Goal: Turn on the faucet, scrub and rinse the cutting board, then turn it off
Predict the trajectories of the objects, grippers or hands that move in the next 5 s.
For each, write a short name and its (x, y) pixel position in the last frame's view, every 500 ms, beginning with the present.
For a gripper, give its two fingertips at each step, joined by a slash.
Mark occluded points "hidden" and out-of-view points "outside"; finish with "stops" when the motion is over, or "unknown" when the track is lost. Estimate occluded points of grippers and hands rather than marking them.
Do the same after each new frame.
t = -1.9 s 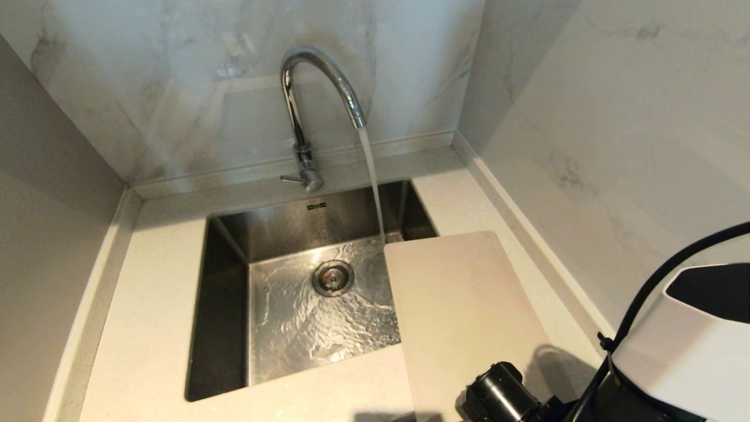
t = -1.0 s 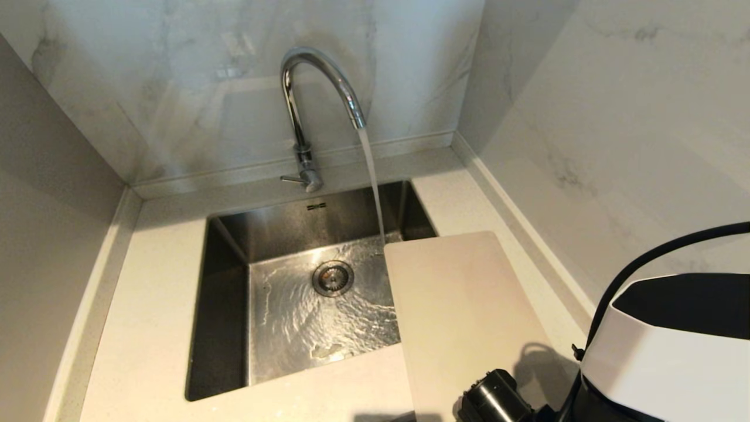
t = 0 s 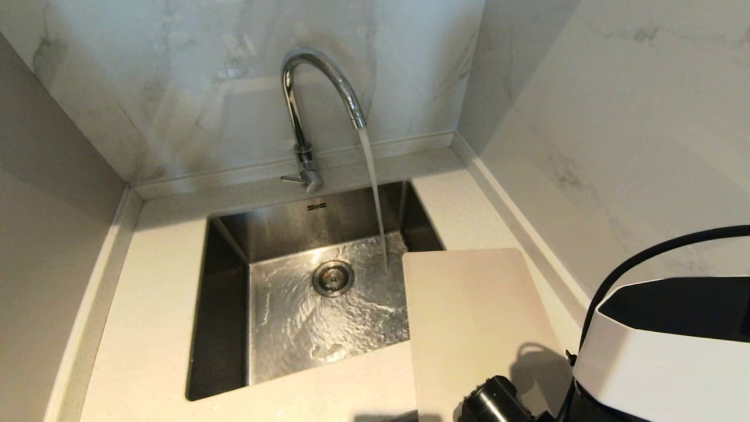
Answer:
beige cutting board: (487, 360) (487, 349) (492, 338) (495, 327) (496, 310) (499, 284) (503, 253) (484, 261) (438, 300) (384, 333) (357, 340)
robot's right gripper: outside outside outside (542, 416)/(536, 402) (553, 379)/(547, 367) (533, 318)/(530, 310) (534, 276)/(531, 269) (512, 275)/(510, 268) (499, 327)/(496, 320) (470, 350)/(467, 343) (441, 328)/(437, 322)

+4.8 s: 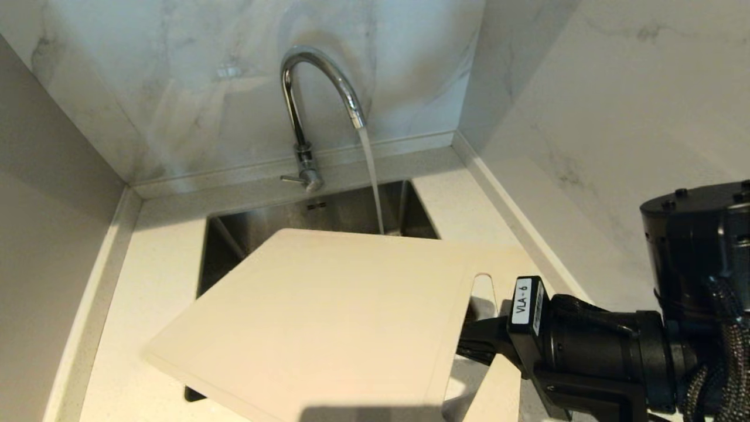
beige cutting board: (359, 342) (355, 337) (351, 332) (365, 306) (362, 271) (361, 261) (358, 244) (360, 234) (363, 239) (364, 243) (370, 245)
robot's right gripper: (449, 341)/(445, 334) (428, 311)/(423, 306) (424, 305)/(418, 302) (420, 283)/(415, 281) (417, 253)/(411, 251) (410, 245)/(405, 243) (406, 233)/(401, 231) (408, 224)/(404, 223) (408, 228)/(404, 226) stops

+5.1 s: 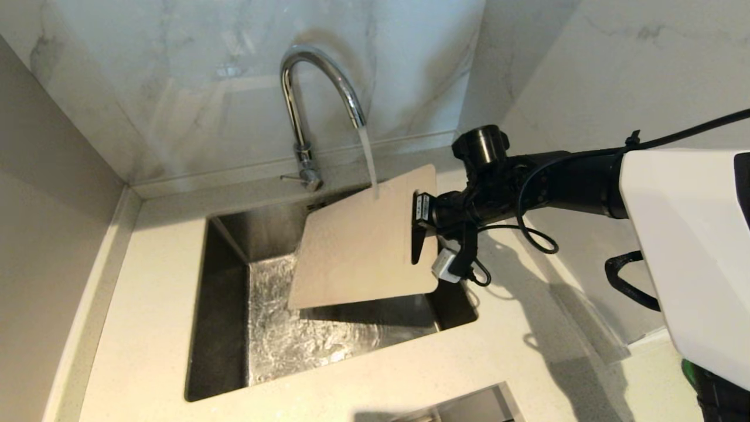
beige cutting board: (370, 245) (369, 257) (371, 251) (363, 245) (362, 240) (352, 249) (346, 257) (338, 260) (330, 264) stops
yellow and green sponge: hidden hidden hidden hidden hidden hidden (121, 117) (203, 154) (286, 192) (315, 214) (313, 231)
robot's left gripper: outside outside outside outside outside (16, 82)/(17, 82) (135, 120)/(136, 119) (248, 161)/(249, 160) (305, 197)/(305, 196) (315, 218)/(316, 217) (317, 232)/(318, 232)
robot's right gripper: (412, 230)/(408, 229) (415, 241)/(411, 239) (417, 235)/(412, 233) (416, 229)/(411, 227) (414, 227)/(409, 225) (405, 231)/(401, 229) (394, 241)/(390, 240) (385, 250)/(380, 248) (385, 245)/(380, 243) stops

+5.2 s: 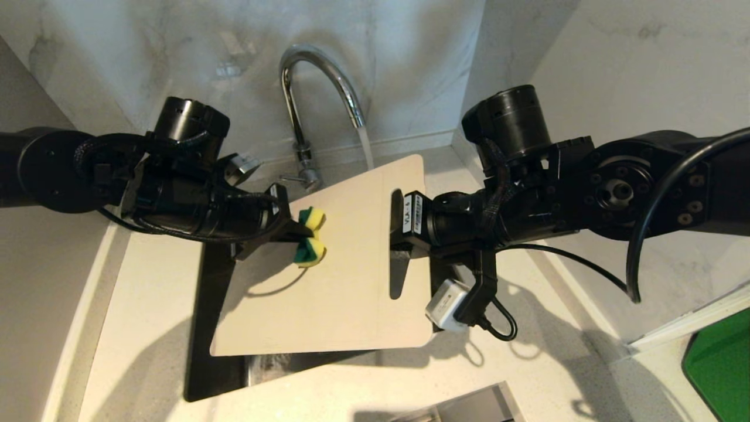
yellow and green sponge: (311, 237) (274, 247) (238, 258) (218, 252) (277, 191) (315, 197) (313, 218) (267, 234) (231, 238) (247, 234) (302, 254)
robot's left gripper: (306, 239)/(306, 238) (270, 256)/(271, 256) (226, 276)/(227, 276) (208, 253)/(208, 253) (277, 188)/(277, 188) (338, 196)/(338, 195) (309, 220)/(309, 219) (264, 236)/(264, 236) (224, 244)/(224, 244) (238, 225)/(238, 225) (316, 274)/(316, 274)

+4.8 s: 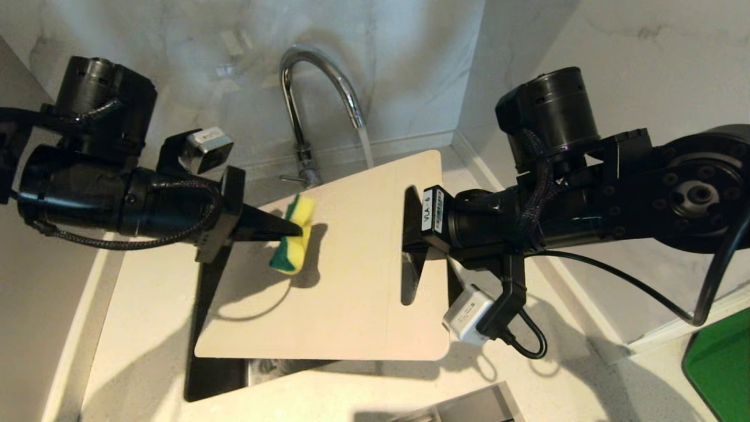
yellow and green sponge: (293, 234) (315, 283) (292, 296) (254, 311) (211, 310) (215, 282) (257, 268) (290, 288) (270, 302) (231, 306) (240, 303)
robot's left gripper: (293, 237)/(293, 237) (316, 289)/(317, 288) (290, 293)/(290, 293) (251, 313)/(251, 312) (203, 312)/(204, 311) (206, 288)/(206, 288) (285, 257)/(285, 257) (314, 292)/(315, 291) (268, 306)/(269, 306) (226, 306)/(227, 305) (214, 299)/(214, 298)

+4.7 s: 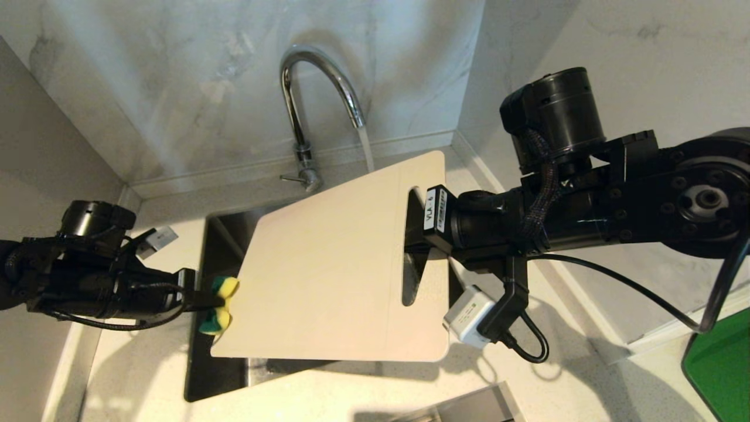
beige cutting board: (345, 266) (340, 264) (336, 262) (334, 260) (338, 259) (347, 257) (351, 256) (350, 256) (345, 252) (350, 251) (370, 257)
yellow and green sponge: (219, 306) (251, 301) (283, 296) (310, 296) (317, 319) (286, 326) (251, 326) (215, 332) (189, 314) (173, 278) (159, 252)
robot's left gripper: (216, 306)/(217, 306) (224, 283)/(224, 282) (265, 282)/(265, 281) (316, 297)/(317, 297) (317, 324)/(318, 324) (284, 328)/(285, 328) (251, 326)/(252, 325) (213, 333)/(214, 333) (188, 330)/(189, 330) (171, 258)/(172, 258) (154, 240)/(154, 239)
robot's right gripper: (402, 247)/(398, 244) (402, 251)/(398, 248) (400, 245)/(396, 242) (400, 243)/(395, 240) (401, 242)/(396, 239) (401, 240)/(397, 237) (402, 239)/(398, 236) (404, 239)/(400, 236) (406, 240)/(402, 236) (417, 263)/(413, 259) (421, 263)/(417, 260)

